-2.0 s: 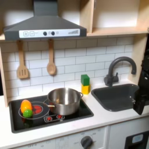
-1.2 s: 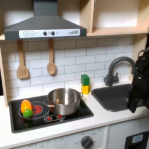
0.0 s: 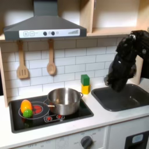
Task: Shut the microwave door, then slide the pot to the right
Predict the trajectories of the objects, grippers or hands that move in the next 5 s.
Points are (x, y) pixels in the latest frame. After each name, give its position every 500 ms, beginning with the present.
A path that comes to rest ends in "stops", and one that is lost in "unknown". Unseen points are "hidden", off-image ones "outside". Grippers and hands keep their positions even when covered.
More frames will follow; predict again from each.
gripper: (117, 88) (104, 77) (95, 66) (88, 63) (78, 59) (74, 52) (66, 49) (61, 44) (60, 40) (55, 38) (53, 36)

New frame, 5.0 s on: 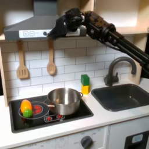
gripper: (53, 36) (53, 36) (67, 44) (89, 56) (109, 72) (125, 84) (132, 87) (137, 85) (140, 86) (137, 94) (140, 97)

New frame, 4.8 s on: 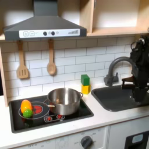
gripper: (139, 97) (141, 97) (141, 97) (141, 97) (143, 97) outside outside outside outside outside outside

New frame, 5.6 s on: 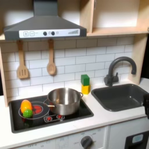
white microwave door: hidden hidden hidden hidden hidden hidden hidden hidden hidden (148, 25) (142, 19)
gripper: outside outside outside outside outside outside outside outside outside (148, 85) (132, 84)

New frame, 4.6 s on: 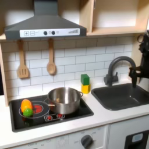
white microwave door: (148, 25) (140, 17) (137, 16) (134, 16) (132, 16) (129, 16) (124, 16) (122, 16) (121, 16) (121, 16) (120, 15)
gripper: (145, 85) (129, 84) (120, 83) (119, 83) (119, 82) (106, 76) (96, 72) (94, 73) (96, 74) (95, 74) (93, 73)

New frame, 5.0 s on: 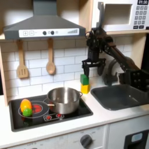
gripper: (93, 73) (92, 73) (94, 74) (102, 77) (113, 83) (119, 87) (119, 87) (119, 87) (114, 88) (106, 88) (97, 84)

